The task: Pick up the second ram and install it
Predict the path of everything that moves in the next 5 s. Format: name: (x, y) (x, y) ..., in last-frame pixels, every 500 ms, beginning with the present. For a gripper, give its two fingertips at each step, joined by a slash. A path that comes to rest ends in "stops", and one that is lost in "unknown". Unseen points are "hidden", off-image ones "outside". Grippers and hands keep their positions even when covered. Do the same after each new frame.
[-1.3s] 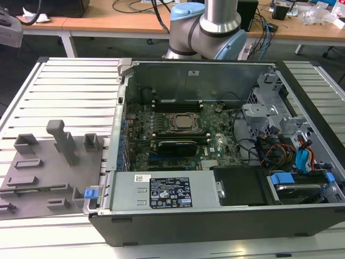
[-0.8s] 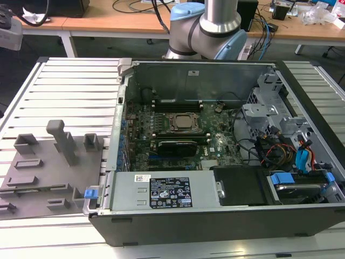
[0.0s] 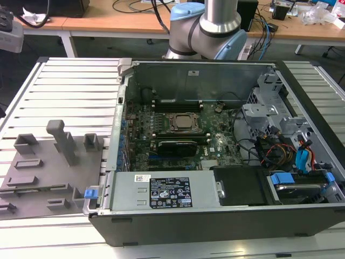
gripper: (5, 116)/(0, 127) (6, 117)/(0, 128) (7, 119)/(0, 130) (8, 120)/(1, 131) (9, 121)/(2, 132) (10, 123)/(3, 134) (11, 124)/(4, 135) (12, 125)/(5, 136) (13, 126)/(6, 137) (14, 128)/(7, 138) (15, 129)/(8, 140)

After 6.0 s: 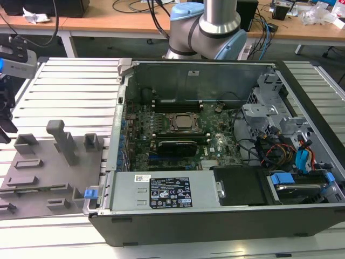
gripper: (17, 131)/(10, 141) (18, 133)/(11, 143) (19, 134)/(12, 145) (20, 136)/(13, 146) (21, 137)/(15, 147) (22, 139)/(16, 149) (23, 140)/(17, 150) (24, 141)/(18, 152) (25, 143)/(19, 153) (26, 144)/(20, 154) (27, 145)/(21, 155)

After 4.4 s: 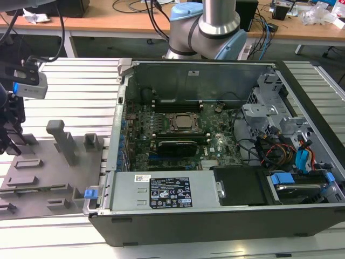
gripper: (26, 144)/(20, 154) (27, 145)/(21, 155) (28, 146)/(22, 156) (29, 148)/(23, 157) (30, 149)/(24, 158) (31, 150)/(25, 160) (31, 154)/(24, 164) (29, 160)/(23, 170) (30, 163)/(24, 173) (31, 165)/(25, 176) (32, 167)/(26, 177)

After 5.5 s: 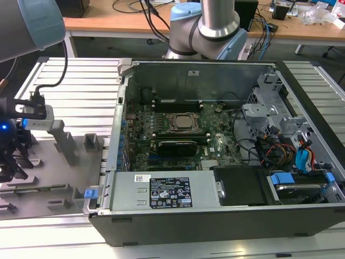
gripper: (33, 167)/(27, 178) (34, 168)/(28, 178) (34, 169)/(29, 180) (35, 173)/(29, 183) (36, 177)/(30, 186) (36, 180)/(32, 187) (37, 182)/(34, 189) (38, 185)/(35, 190) stops

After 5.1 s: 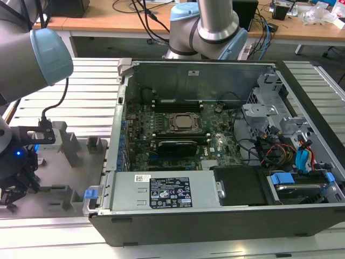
green RAM stick: (33, 190) (33, 189) (32, 188) (30, 186) (28, 184) (27, 182) (26, 181) (25, 179) (24, 177) (23, 175) (22, 173)
gripper: (38, 188)/(37, 191) (37, 187)/(36, 190) (36, 185)/(34, 189) (34, 183)/(33, 187) (33, 182)/(32, 185) (33, 180)/(31, 184) (32, 179)/(30, 182) (30, 177)/(29, 180) (29, 175)/(27, 178) (28, 173)/(26, 176) (27, 170)/(25, 174)

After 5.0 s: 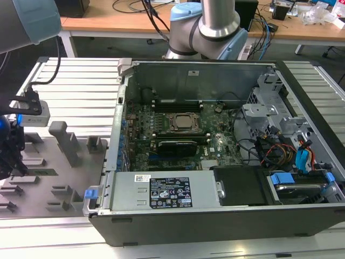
green RAM stick: (22, 173) (20, 166) (18, 161) (17, 159) (16, 157) (15, 154) (15, 153) (13, 149) (11, 144) (8, 137) (5, 131)
gripper: (27, 170)/(25, 174) (25, 164)/(23, 167) (23, 159)/(21, 162) (22, 156)/(21, 160) (22, 154)/(20, 158) (21, 152)/(19, 155) (20, 150)/(18, 154) (19, 146)/(17, 150) (17, 141)/(15, 145) (13, 135)/(12, 138) (10, 128)/(8, 132)

